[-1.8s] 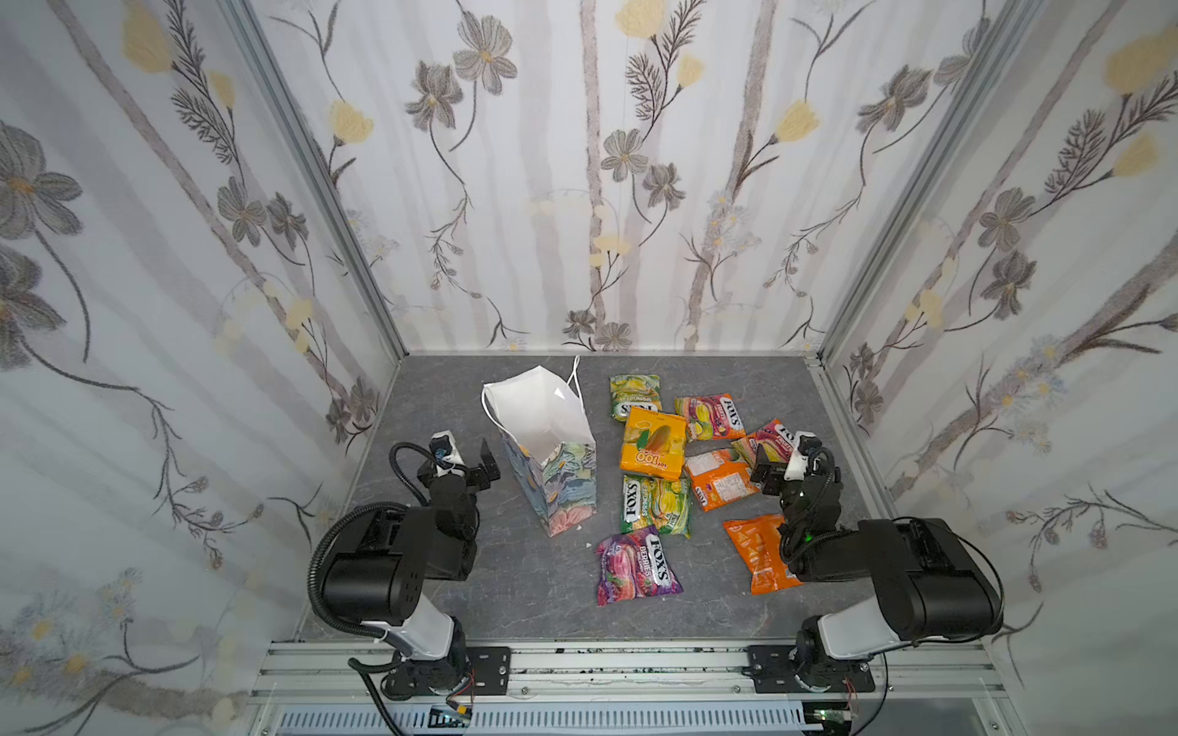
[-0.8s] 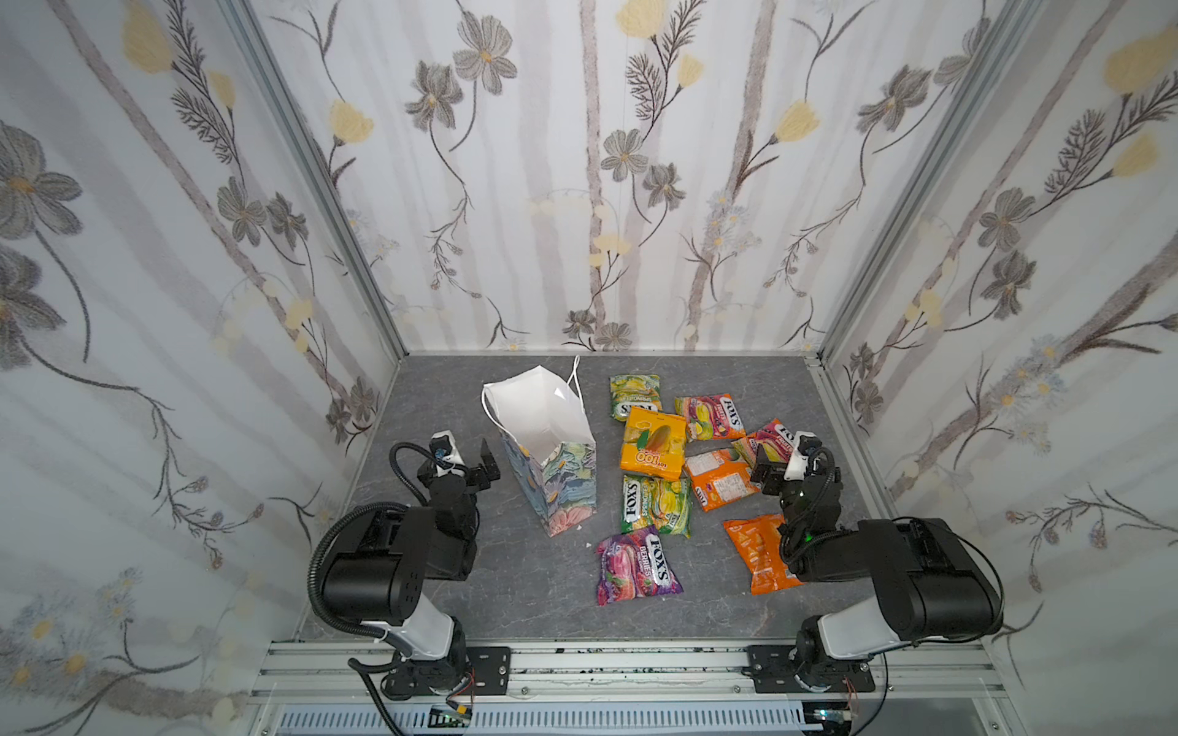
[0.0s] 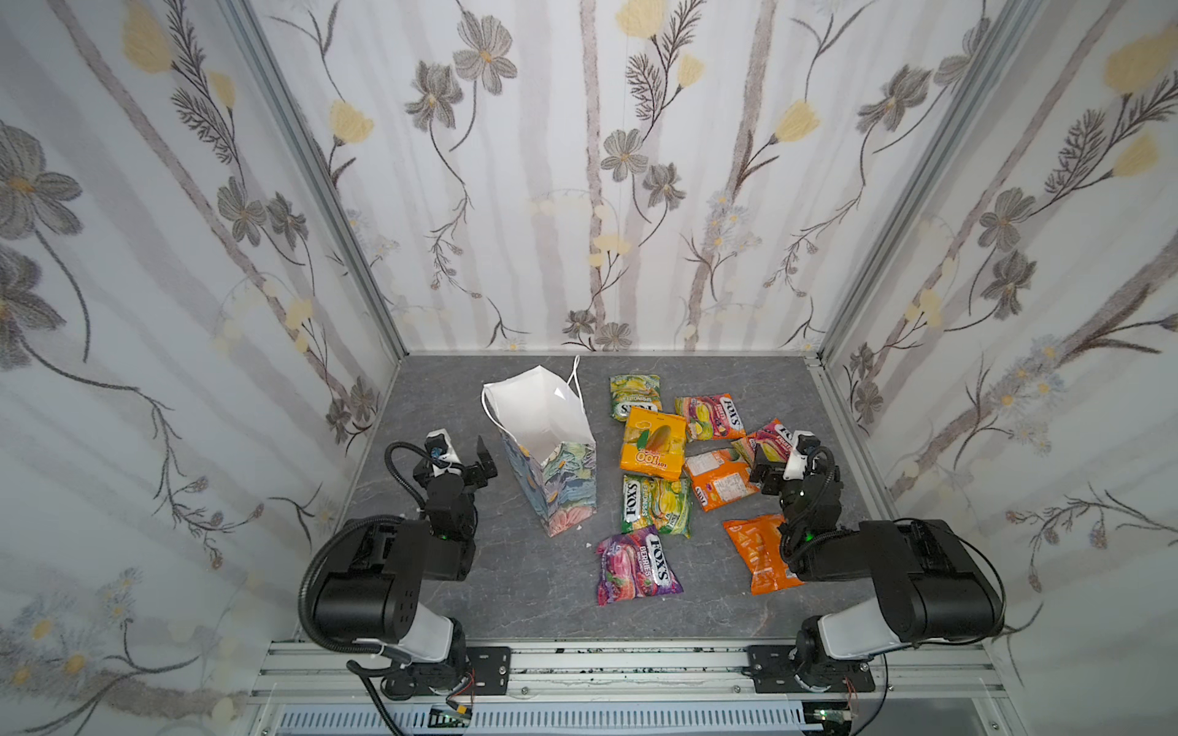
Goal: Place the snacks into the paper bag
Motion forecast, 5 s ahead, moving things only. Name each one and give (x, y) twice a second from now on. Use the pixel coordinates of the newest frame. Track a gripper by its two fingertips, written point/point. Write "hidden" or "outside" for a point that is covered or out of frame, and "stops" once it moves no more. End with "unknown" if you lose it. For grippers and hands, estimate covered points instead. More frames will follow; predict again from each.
purple Fox's candy packet: (637, 567) (637, 567) (637, 567) (637, 567) (637, 567) (637, 567) (636, 567) (635, 565) (639, 553) (649, 529) (652, 500)
robot's left gripper: (431, 447)/(476, 436) (405, 430)/(451, 407) (424, 448)/(473, 433) (440, 454)/(489, 448) (446, 449)/(494, 447) (442, 447)/(492, 445) (444, 448)/(493, 445) (450, 449)/(497, 447) (465, 434)/(508, 436) stops
robot's right gripper: (758, 445)/(803, 449) (729, 413)/(768, 413) (682, 499)/(712, 493) (664, 555)/(692, 546) (647, 554)/(674, 546) (642, 548)/(666, 543) (643, 544)/(656, 542) (646, 540)/(648, 540) (648, 527)/(648, 527) (655, 508)/(655, 508) (655, 480)/(655, 480)

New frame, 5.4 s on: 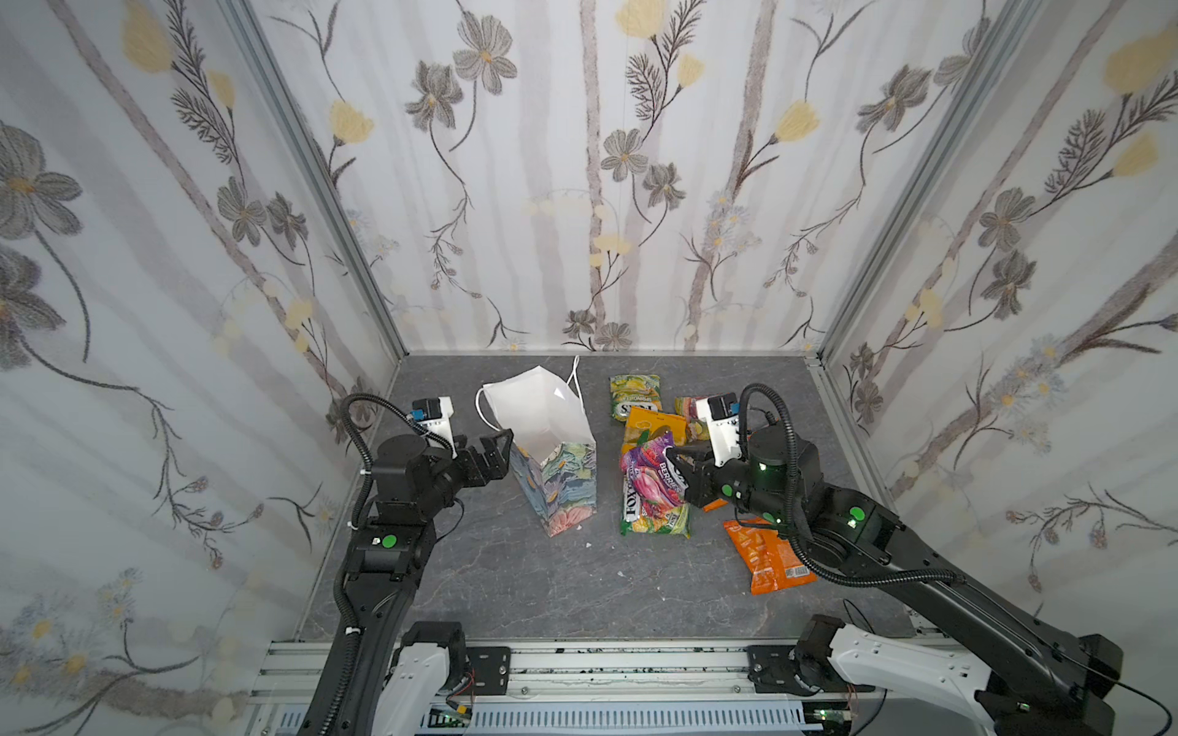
purple Fox's candy packet: (653, 475) (618, 438) (560, 409) (546, 392) (547, 389) hidden hidden hidden hidden (546, 467) (545, 467)
robot's right gripper: (667, 450)/(667, 450) (630, 414)/(631, 414) (572, 382)/(572, 382) (554, 367)/(554, 367) (545, 367)/(545, 367) (550, 373)/(550, 373) (549, 379)/(549, 379) (546, 385)/(555, 381) (537, 389)/(549, 383) (545, 404)/(559, 396) (620, 440)/(638, 432)

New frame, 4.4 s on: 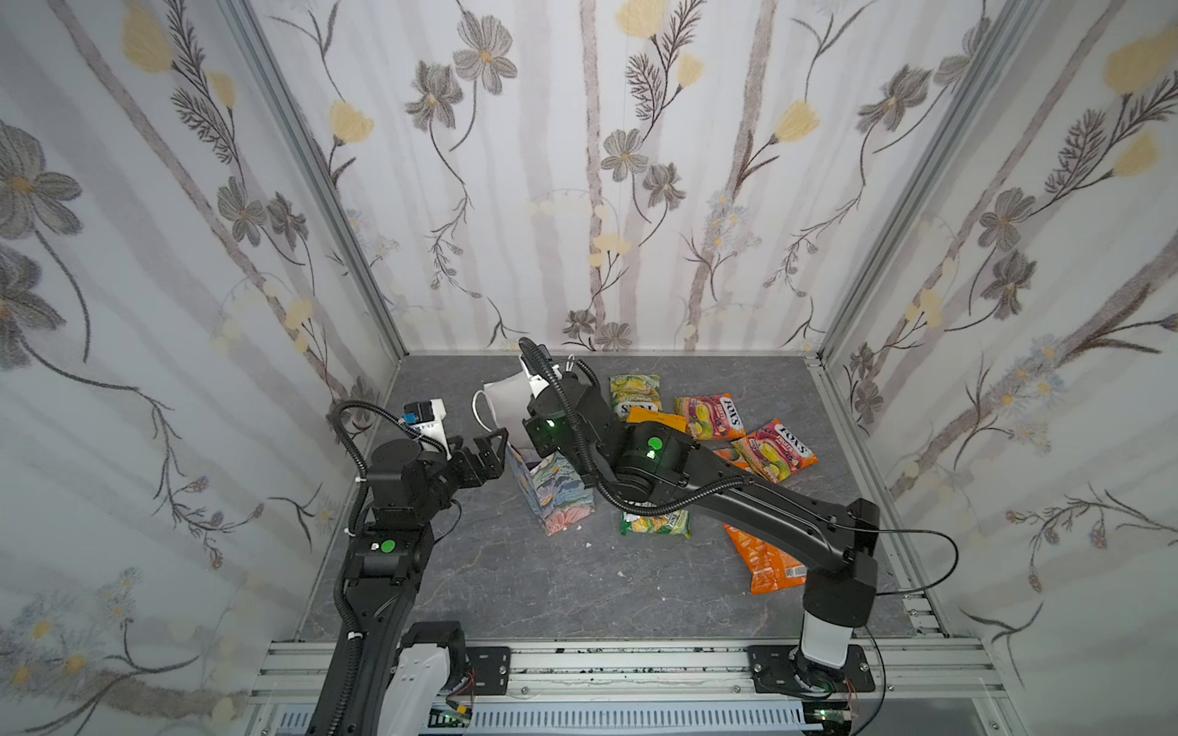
orange snack packet: (769, 552) (769, 552) (769, 552) (769, 552) (769, 552) (769, 552) (769, 552) (766, 551) (758, 544) (744, 527) (718, 496)
robot's right gripper: (534, 396)/(548, 389) (608, 438)/(625, 430) (680, 466)/(703, 463) (727, 516)/(754, 519) (737, 530)/(763, 537) (740, 536)/(764, 544) (744, 543)/(762, 549) (748, 543)/(752, 545) (744, 535)/(745, 535) (731, 525)/(731, 525) (707, 491)/(707, 491)

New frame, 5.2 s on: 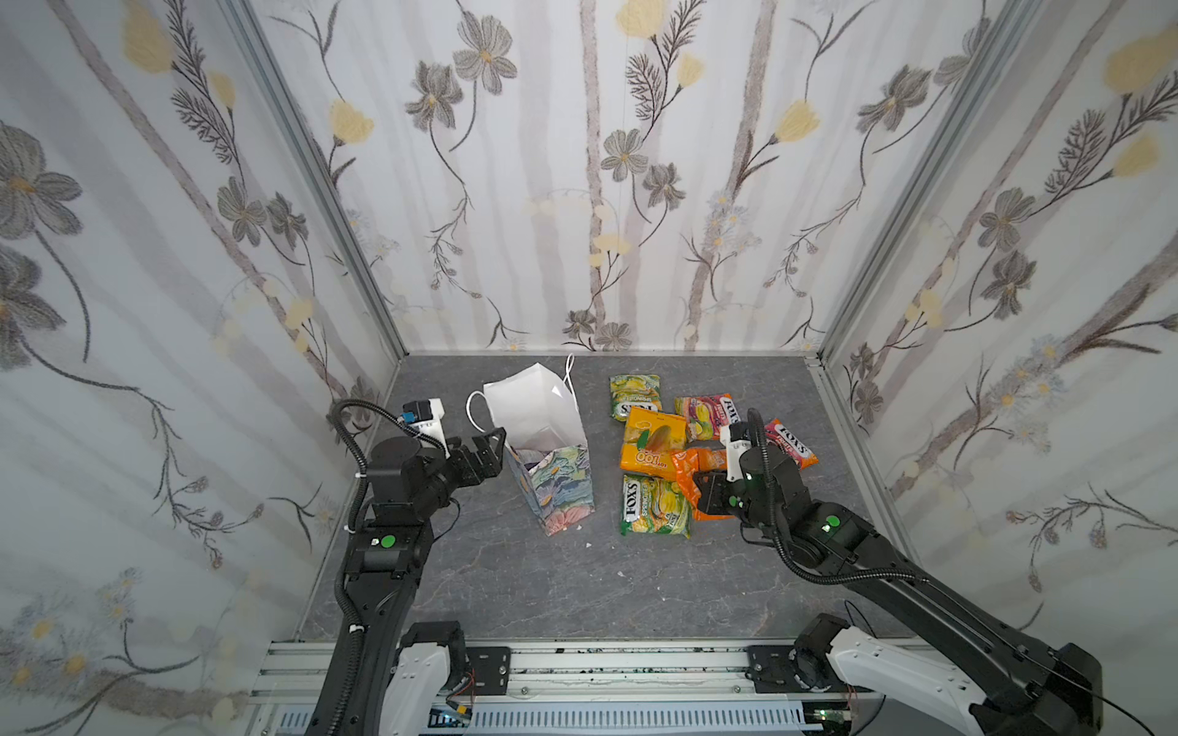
orange snack packet: (709, 484) (671, 459) (631, 437) (582, 424) (533, 418) (510, 411) (510, 408) (523, 396) (527, 401) (534, 421) (541, 453)
robot's right gripper: (694, 474)/(694, 474) (667, 443)/(667, 443) (633, 438)/(633, 437) (577, 431)/(577, 431) (530, 417)/(530, 417) (514, 409)/(514, 409) (514, 402)/(514, 402) (524, 394)/(524, 394) stops

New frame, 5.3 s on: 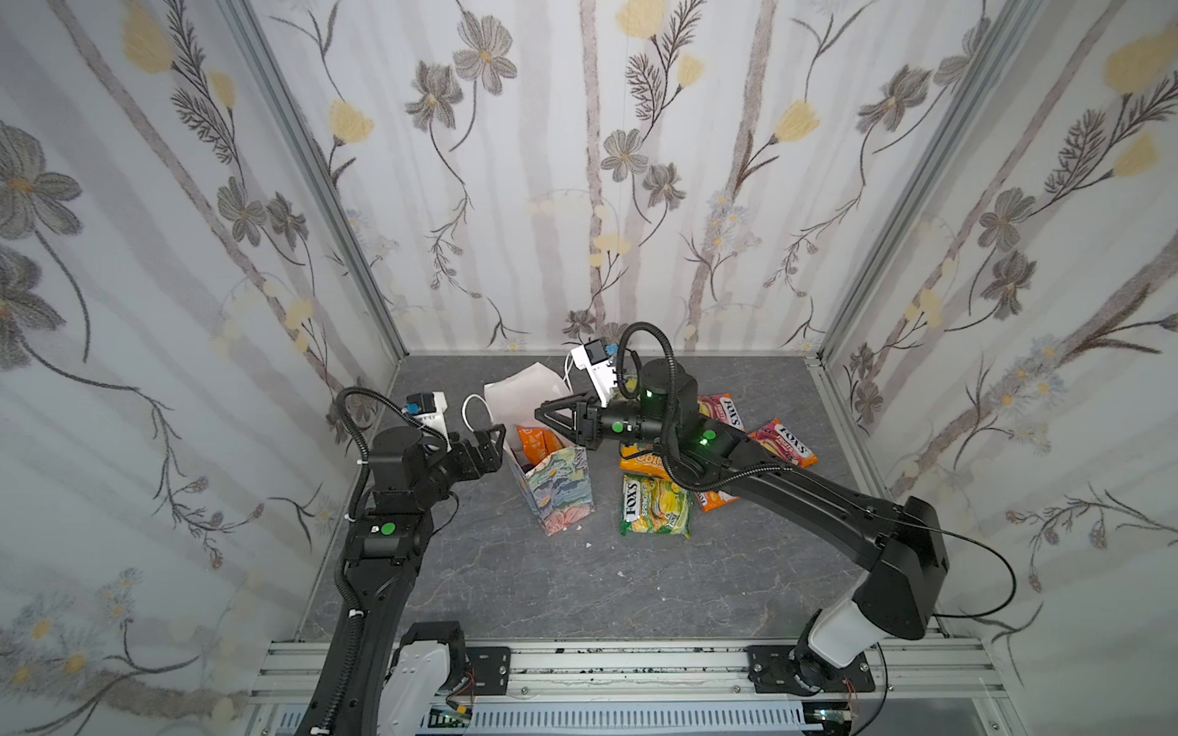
robot's right gripper: (536, 415)/(542, 411) (614, 468)/(622, 464) (656, 500)/(671, 497) (674, 519)/(692, 519) (676, 515)/(698, 518) (676, 516)/(696, 521) (671, 517)/(690, 521) (672, 514)/(686, 517) (674, 515)/(684, 517) (677, 514)/(680, 515) (678, 497)/(681, 497)

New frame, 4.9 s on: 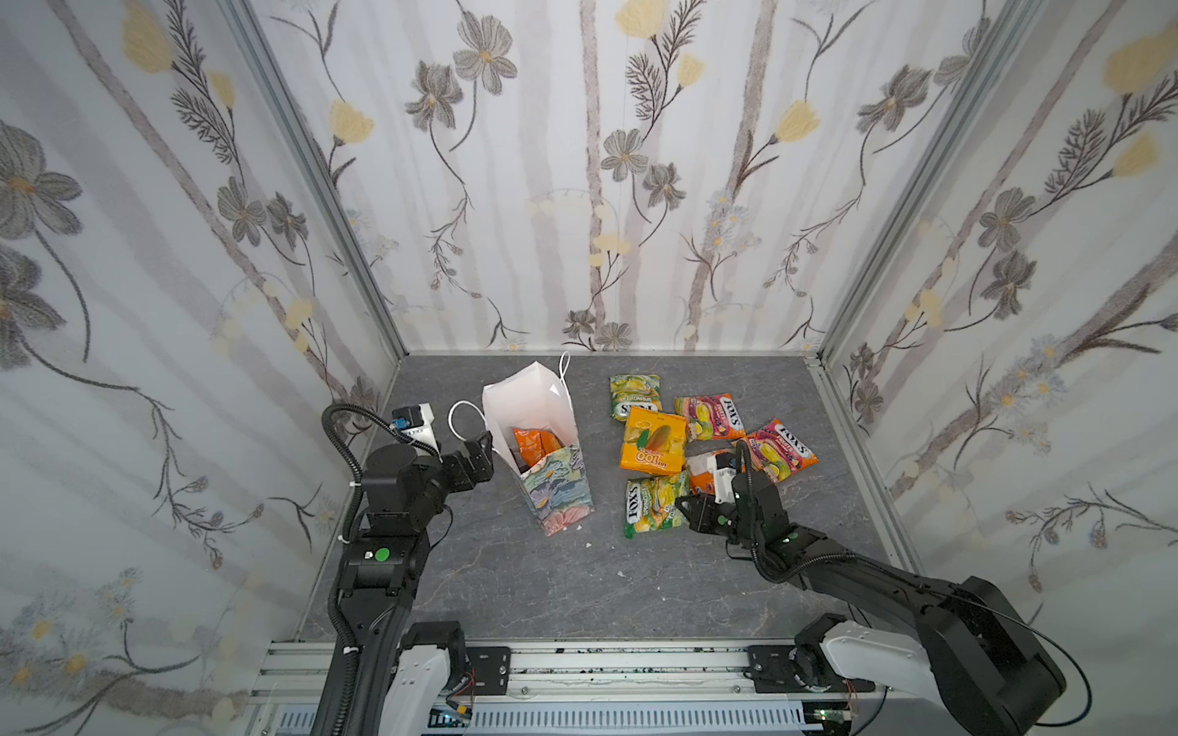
green and yellow Fox's candy packet: (657, 502) (654, 484) (648, 472) (636, 461) (610, 439) (575, 422) (558, 404) (539, 407) (532, 414) (532, 421) (532, 425)
robot's right gripper: (677, 501)/(680, 502) (675, 479)/(677, 479) (669, 463)/(672, 462) (658, 457)/(660, 455) (637, 436)/(640, 434) (598, 416)/(601, 413) (568, 400)/(573, 397) (542, 399)/(547, 396) (536, 402)/(540, 399) (532, 408)/(536, 406) (527, 413)/(536, 407)

